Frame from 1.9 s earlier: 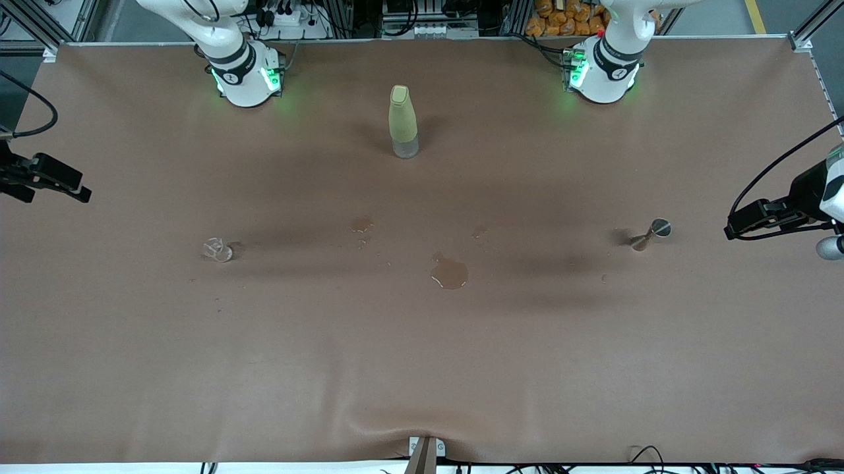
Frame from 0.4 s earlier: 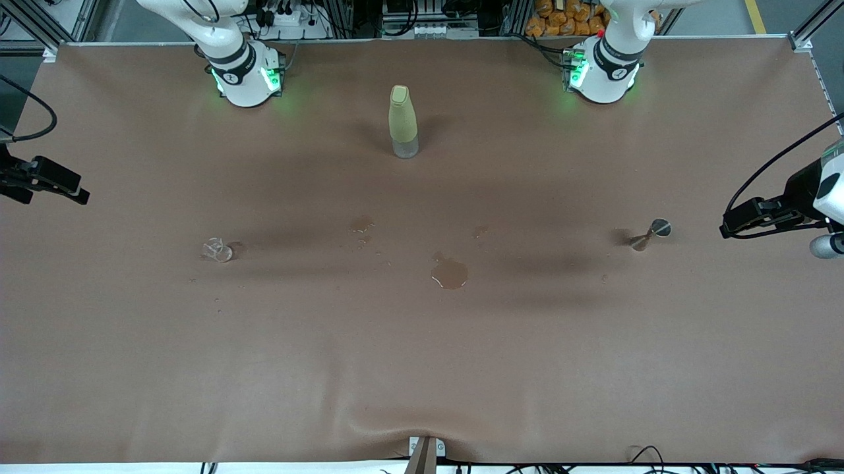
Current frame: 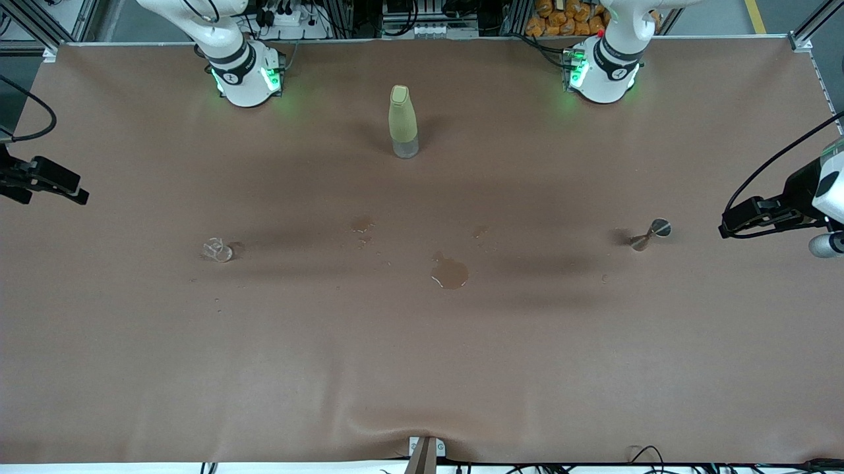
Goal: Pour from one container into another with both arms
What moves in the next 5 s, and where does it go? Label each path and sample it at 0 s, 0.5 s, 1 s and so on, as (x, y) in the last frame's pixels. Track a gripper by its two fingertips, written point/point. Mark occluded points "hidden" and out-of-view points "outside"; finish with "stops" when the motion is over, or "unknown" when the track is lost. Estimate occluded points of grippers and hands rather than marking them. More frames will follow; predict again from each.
robot's left gripper: (723, 234)/(773, 228) (721, 232)/(773, 229) (720, 231)/(771, 230) (720, 231)/(771, 230) (720, 230)/(772, 230) (719, 230)/(771, 230) (721, 225)/(773, 237) (737, 228)/(774, 261) (729, 234)/(749, 277) (713, 225)/(717, 268) (696, 217)/(694, 255)
robot's right gripper: (27, 198)/(83, 200) (25, 199)/(81, 200) (22, 199)/(78, 200) (7, 201)/(63, 205) (5, 201)/(61, 205) (5, 201)/(61, 205) outside/(44, 205) outside outside/(13, 198) (54, 200)/(62, 211) (101, 201)/(101, 216)

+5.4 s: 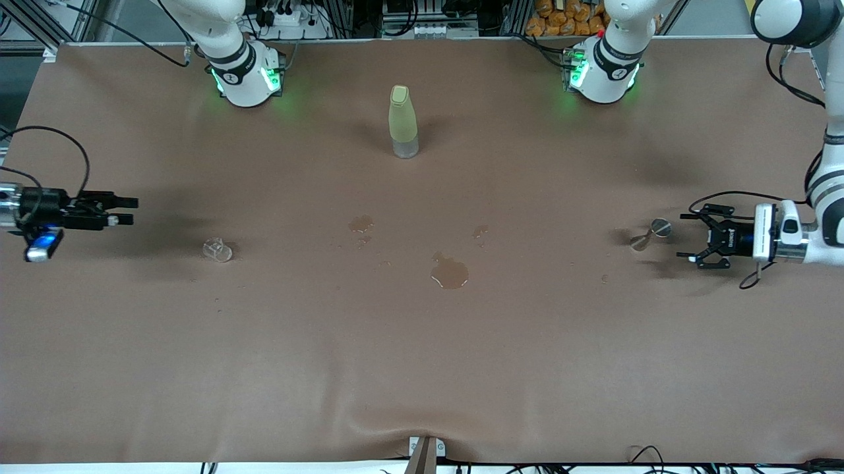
metal jigger: (651, 236) (651, 236) (651, 236) (651, 236) (651, 236) (651, 236) (651, 239) (650, 244) (648, 248) (632, 256) (604, 265)
robot's left gripper: (679, 218)/(676, 253) (658, 220)/(655, 253) (652, 224)/(649, 255) (643, 228)/(641, 255) (642, 230)/(640, 254) (642, 232)/(640, 252) (641, 233)/(640, 251) (641, 240)/(640, 248) (645, 244)/(644, 251) (624, 254)/(624, 262) (596, 262)/(595, 270)
robot's right gripper: (137, 203)/(133, 219) (160, 204)/(153, 220) (178, 208)/(170, 224) (183, 214)/(176, 224) (185, 215)/(177, 224) (186, 219)/(179, 227) (182, 228)/(175, 224) (175, 244)/(173, 215) (172, 249)/(175, 212) (175, 250)/(181, 216) (183, 257)/(191, 224)

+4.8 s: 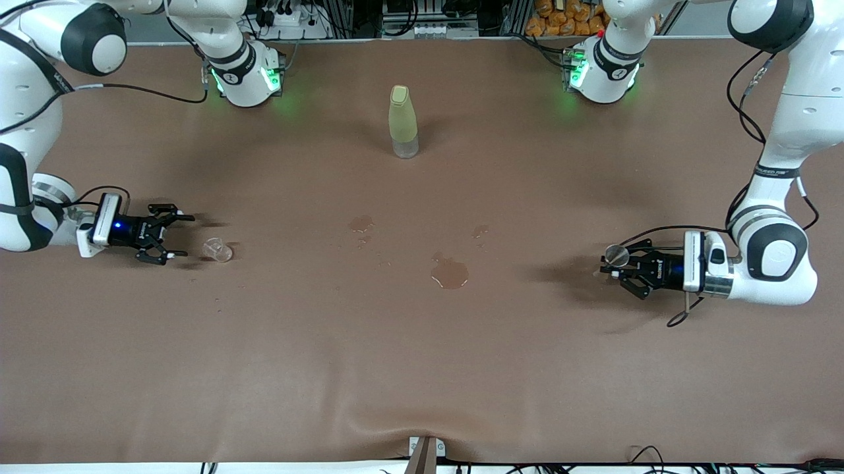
small clear glass beaker: (218, 250) (218, 250) (218, 250) (218, 250) (218, 250) (218, 250) (218, 252) (221, 252) (228, 250) (221, 249) (203, 240)
metal jigger: (608, 263) (597, 268) (589, 271) (589, 271) (587, 272) (584, 273) (584, 273) (583, 273) (565, 273) (519, 274) (476, 268)
robot's left gripper: (602, 260)/(601, 268) (585, 266)/(585, 274) (582, 267)/(582, 275) (582, 267)/(582, 275) (578, 268)/(578, 277) (579, 268)/(578, 277) (578, 268)/(578, 276) (578, 268)/(578, 277) (564, 269)/(563, 277) (509, 268)/(508, 277) (466, 264)/(466, 273)
robot's right gripper: (182, 254)/(189, 220) (182, 264)/(191, 231) (194, 270)/(203, 238) (212, 271)/(220, 240) (220, 274)/(227, 243) (225, 270)/(230, 247) (231, 262)/(232, 257) (235, 262)/(236, 257) (248, 253)/(248, 248) (245, 255)/(246, 249) (223, 247)/(223, 241)

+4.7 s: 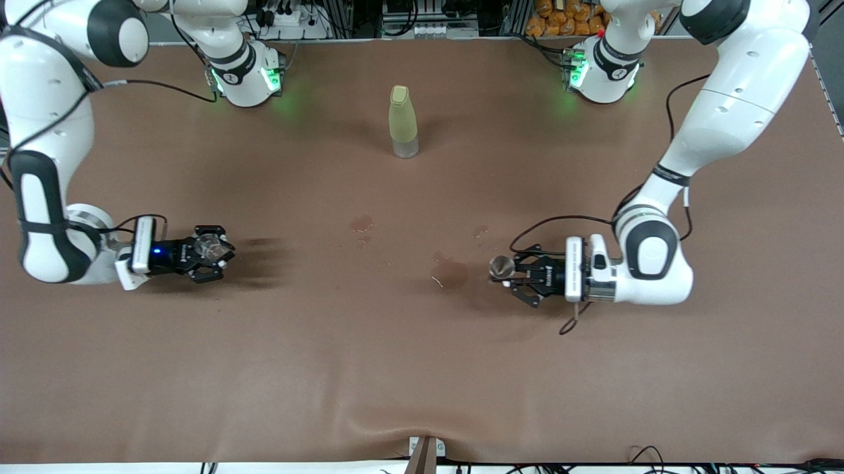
small clear glass beaker: (214, 249) (196, 235) (235, 220) (277, 204) (317, 189) (342, 178) (367, 167) (377, 163) (392, 159) (392, 165) (392, 167)
metal jigger: (498, 274) (462, 264) (435, 253) (408, 242) (385, 233) (382, 232) (379, 232) (380, 233) (380, 233) (387, 236) (390, 235)
robot's left gripper: (493, 269)/(492, 278) (457, 259)/(456, 267) (418, 247)/(417, 255) (394, 233)/(393, 241) (381, 228)/(380, 236) (375, 225)/(374, 234) (376, 227)/(375, 235) (377, 228)/(376, 236) (377, 228)/(376, 237) (385, 234)/(384, 242) (387, 231)/(386, 239)
robot's right gripper: (237, 254)/(237, 248) (226, 240)/(226, 233) (248, 218)/(248, 212) (308, 210)/(308, 203) (354, 194)/(353, 188) (379, 181)/(378, 175) (399, 173)/(399, 167) (410, 171)/(410, 165) (424, 167)/(424, 161) stops

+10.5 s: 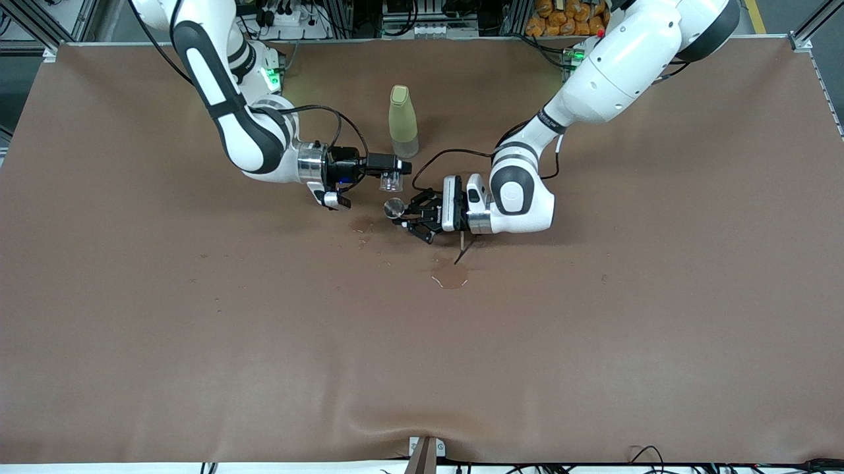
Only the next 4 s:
small clear glass beaker: (392, 178) (391, 176) (365, 184) (311, 197) (225, 208) (195, 222) (213, 234) (227, 245) (232, 251)
metal jigger: (394, 217) (396, 218) (427, 228) (487, 236) (575, 228) (640, 217) stops
robot's left gripper: (393, 213)/(392, 221) (393, 213)/(392, 221) (413, 230)/(413, 239) (480, 234)/(480, 243) (570, 226)/(570, 235) (634, 211)/(635, 219) (635, 215)/(636, 222) (638, 218)/(638, 226) (636, 213)/(638, 233)
robot's right gripper: (422, 171)/(422, 170) (423, 172)/(422, 169) (422, 173)/(422, 168) (331, 205)/(331, 198) (240, 215)/(240, 208) (224, 229)/(224, 223) (238, 239)/(238, 233) (248, 250)/(248, 245) (249, 257)/(249, 252)

